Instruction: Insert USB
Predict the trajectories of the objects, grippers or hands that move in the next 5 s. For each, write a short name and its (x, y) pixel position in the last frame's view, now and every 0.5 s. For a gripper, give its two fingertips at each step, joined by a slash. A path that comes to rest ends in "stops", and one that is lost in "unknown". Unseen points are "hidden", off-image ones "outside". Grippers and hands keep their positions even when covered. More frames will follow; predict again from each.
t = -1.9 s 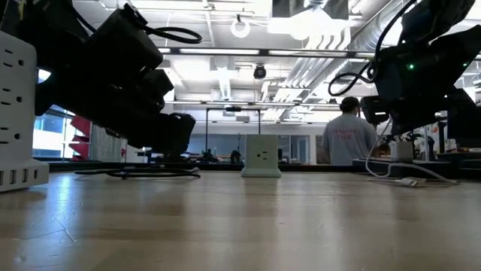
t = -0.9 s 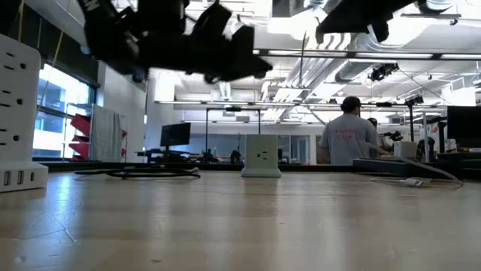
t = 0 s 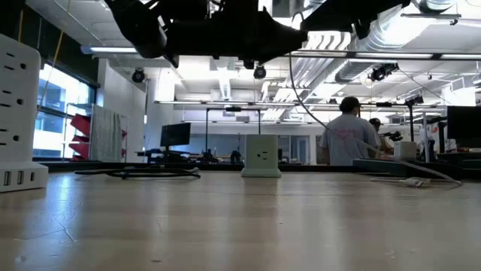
short white USB cable: (359, 142) (359, 141) (360, 145) (361, 150) (374, 157) (401, 165) (405, 169) (404, 169) (404, 169) (408, 169) (413, 169)
robot's left gripper: (301, 45)/(305, 38) (308, 38)/(311, 34) (309, 44)/(309, 44) (309, 49)/(309, 49) (291, 93)/(293, 92) (234, 139)/(237, 140) (199, 156)/(202, 157) stops
robot's right gripper: (301, 28)/(301, 28) (301, 27)/(301, 27) (302, 31)/(302, 31) (295, 37)/(296, 42) (315, 54)/(315, 54) (397, 113)/(397, 113) (401, 130)/(401, 130) (399, 135)/(399, 135) (400, 137)/(400, 137) (403, 136)/(403, 136) (412, 137)/(412, 137)

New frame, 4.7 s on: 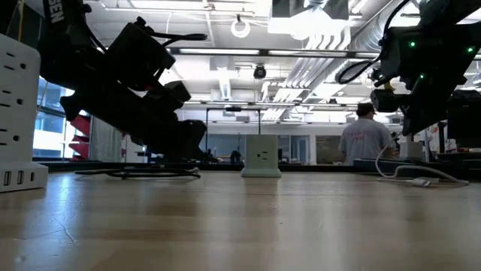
long white USB cable: hidden hidden hidden hidden hidden hidden hidden hidden hidden (382, 164) (333, 148)
robot's left gripper: (198, 155)/(201, 156) (199, 155)/(201, 156) (198, 155)/(201, 156) (198, 155)/(201, 156) (199, 155)/(201, 156) (199, 155)/(201, 156) (201, 154)/(203, 155) (203, 153)/(206, 153) (203, 153)/(206, 154) (204, 153)/(206, 153) (216, 137)/(219, 137)
robot's right gripper: (410, 136)/(410, 136) (413, 137)/(413, 137) (420, 134)/(420, 134) (418, 142)/(418, 142) (417, 145)/(422, 144) (403, 129)/(424, 124) (423, 111)/(431, 117) outside outside outside (308, 46)/(308, 46)

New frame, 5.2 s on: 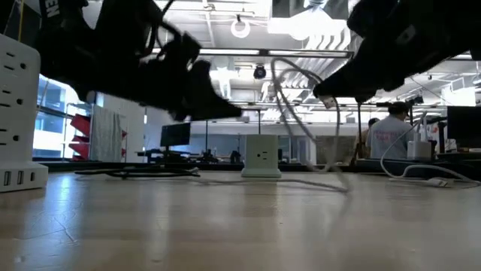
long white USB cable: (300, 138) (334, 163) (340, 166) (341, 170) (340, 170) (329, 177) (318, 174) (312, 172) (309, 173) (299, 173) (299, 171)
robot's left gripper: (239, 115)/(241, 114) (283, 102)/(289, 96) (287, 120)/(293, 111) (294, 128)/(299, 120) (306, 132)/(309, 128) (286, 155)/(286, 155) (267, 134)/(267, 134) (264, 131)/(264, 131) (259, 137)/(259, 137) (255, 138)/(255, 138) (257, 133)/(257, 133)
robot's right gripper: (313, 95)/(313, 95) (317, 135)/(317, 135) (319, 138)/(319, 138) (319, 139)/(319, 139) (318, 138)/(318, 138) (341, 168)/(340, 164) (341, 132)/(332, 132) (308, 112)/(303, 115) (304, 117)/(291, 120) (291, 126)/(276, 136) (291, 138)/(275, 148)

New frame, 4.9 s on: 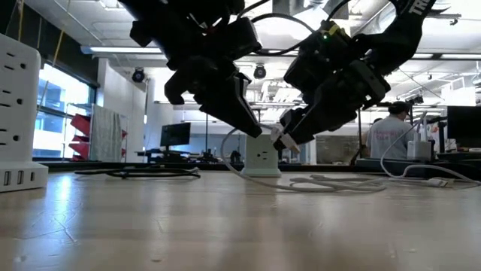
long white USB cable: (299, 171) (299, 171) (299, 171) (299, 170) (282, 167) (272, 167) (274, 166) (279, 163) stops
robot's left gripper: (257, 134)/(257, 134) (257, 134)/(257, 134) (257, 133)/(257, 133) (259, 131)/(259, 131) (239, 138)/(239, 138) (230, 127)/(230, 127) (240, 121)/(240, 121) (254, 107)/(254, 107) stops
robot's right gripper: (291, 138)/(275, 148) (293, 134)/(278, 146) (282, 134)/(270, 143) (285, 143)/(276, 149) (265, 134)/(265, 134) (259, 134)/(259, 134) (273, 139)/(267, 140) (286, 119)/(266, 125) (285, 115)/(265, 121) (280, 125)/(272, 127) (284, 129)/(273, 131)

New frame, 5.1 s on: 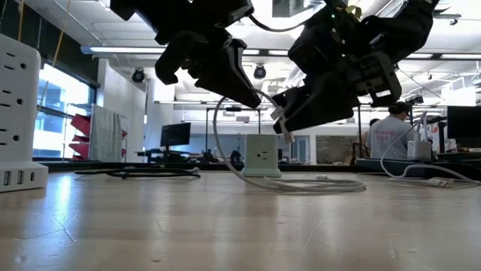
long white USB cable: (281, 161) (281, 159) (281, 158) (282, 157) (283, 156) (281, 156) (277, 155) (273, 154) (259, 135) (245, 115) (252, 123)
robot's left gripper: (256, 104)/(256, 104) (257, 104)/(256, 105) (260, 100)/(260, 100) (267, 93)/(267, 93) (270, 89)/(270, 89) (257, 103)/(256, 104) (222, 83)/(221, 85) (200, 103)/(201, 104) (221, 90)/(223, 91) (253, 64)/(254, 65) (263, 58)/(264, 55)
robot's right gripper: (283, 129)/(276, 131) (276, 129)/(276, 129) (291, 107)/(273, 113) (288, 103)/(271, 111) (286, 111)/(279, 114) (278, 113)/(275, 115) (254, 104)/(253, 104) (258, 112)/(258, 113) (246, 68)/(246, 70) (243, 23)/(242, 26) (243, 38)/(241, 40)

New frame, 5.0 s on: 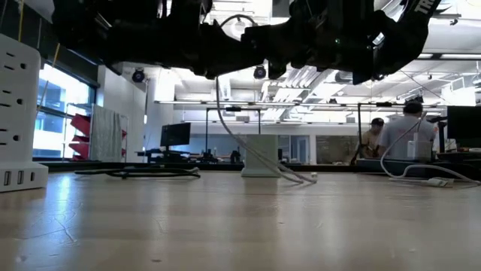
robot's left gripper: (263, 57)/(264, 54) (259, 63)/(262, 61) (258, 67)/(259, 67) (258, 69)/(259, 69) (259, 67)/(260, 67) (259, 69)/(260, 69) (259, 70)/(260, 69) (260, 70)/(260, 70) (259, 74)/(259, 73) (255, 81)/(255, 81) (255, 80)/(257, 79)
robot's right gripper: (243, 38)/(241, 40) (240, 51)/(239, 53) (240, 59)/(238, 63) (241, 56)/(238, 61) (247, 56)/(244, 59) (247, 47)/(244, 51) (248, 54)/(246, 55) (248, 52)/(245, 55) (248, 50)/(248, 50) (253, 55)/(252, 56) (251, 57)/(251, 57)

